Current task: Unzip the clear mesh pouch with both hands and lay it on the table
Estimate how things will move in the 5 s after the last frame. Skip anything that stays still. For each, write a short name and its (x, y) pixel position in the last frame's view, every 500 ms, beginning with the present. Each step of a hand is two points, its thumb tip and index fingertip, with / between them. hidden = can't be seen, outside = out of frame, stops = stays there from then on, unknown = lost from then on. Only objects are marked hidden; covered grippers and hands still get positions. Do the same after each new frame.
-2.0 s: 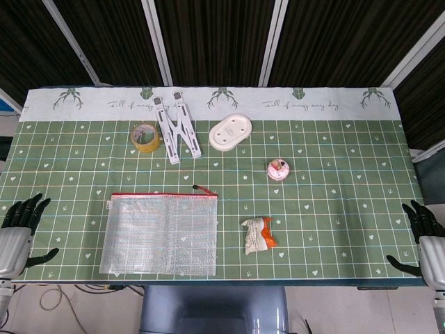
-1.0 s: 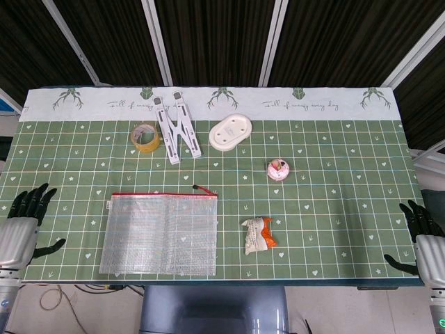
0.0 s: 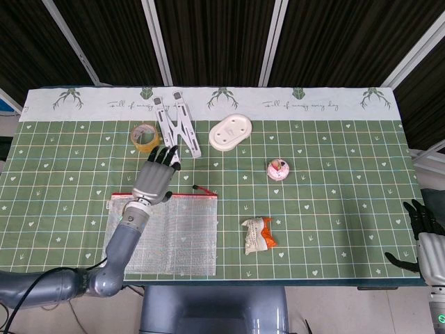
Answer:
clear mesh pouch with red zipper: (161, 234) (161, 234) (161, 234) (161, 234) (161, 234) (161, 234) (162, 234) (164, 232) (175, 223) (198, 212) (209, 209)
left robot hand: (171, 193)/(179, 167) (193, 188)/(202, 170) (195, 190)/(207, 175) (197, 191)/(208, 180) (196, 190)/(203, 182) (195, 189)/(199, 184) (197, 187)/(200, 184) (204, 183)/(208, 178) (226, 171)/(231, 165) (243, 161)/(250, 155) (253, 159)/(259, 153)
right robot hand: (385, 253)/(404, 202) (386, 253)/(405, 202) (387, 253)/(407, 202) (387, 253)/(407, 202) (387, 253)/(408, 202) (387, 253)/(409, 202) (386, 253)/(408, 203) (383, 253)/(405, 203) (371, 247)/(393, 197) (334, 225)/(354, 179) (290, 200)/(302, 170)

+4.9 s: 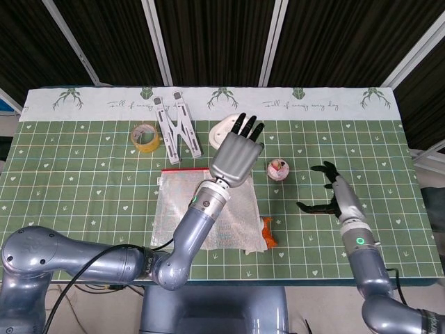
clear mesh pouch with red zipper: (208, 209) (213, 208) (214, 208) (213, 209) (212, 209) (212, 209) (213, 209) (219, 204) (225, 201) (235, 197) (243, 186)
left robot hand: (252, 159)/(258, 153) (256, 159)/(263, 152) (257, 159)/(264, 152) (256, 158)/(263, 151) (253, 157)/(261, 151) (251, 158)/(259, 151) (246, 158)/(254, 152) (235, 157)/(242, 151) (230, 156)/(236, 149) (226, 155)/(231, 149) (209, 153)/(214, 147)
right robot hand: (297, 202)/(311, 168) (260, 191)/(265, 174) (248, 189)/(256, 176) (246, 185)/(252, 177) (247, 183)/(251, 179) (247, 180)/(251, 178) (248, 178)/(252, 175) (251, 173)/(254, 171) (253, 167)/(257, 165) (261, 159)/(265, 158) (278, 150)/(282, 148)

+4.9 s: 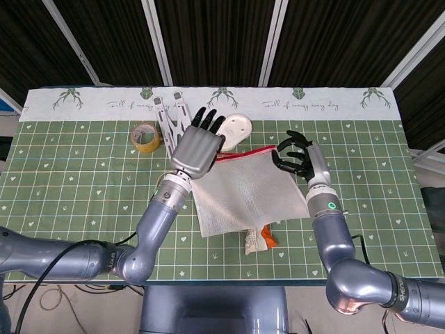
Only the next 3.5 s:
clear mesh pouch with red zipper: (243, 189) (240, 176) (238, 174) (240, 173) (245, 175) (247, 178) (242, 179) (242, 179)
left robot hand: (216, 154)/(220, 148) (185, 150)/(187, 145) (158, 153)/(160, 149) (148, 152)/(150, 148) (144, 159)/(147, 142) (140, 176)/(145, 139) (109, 202)/(115, 157) (51, 244)/(45, 194)
right robot hand: (274, 151)/(278, 148) (293, 148)/(298, 146) (302, 145)/(307, 144) (306, 145)/(311, 144) (303, 152)/(318, 138) (300, 172)/(331, 134) (322, 202)/(346, 153) (376, 244)/(387, 190)

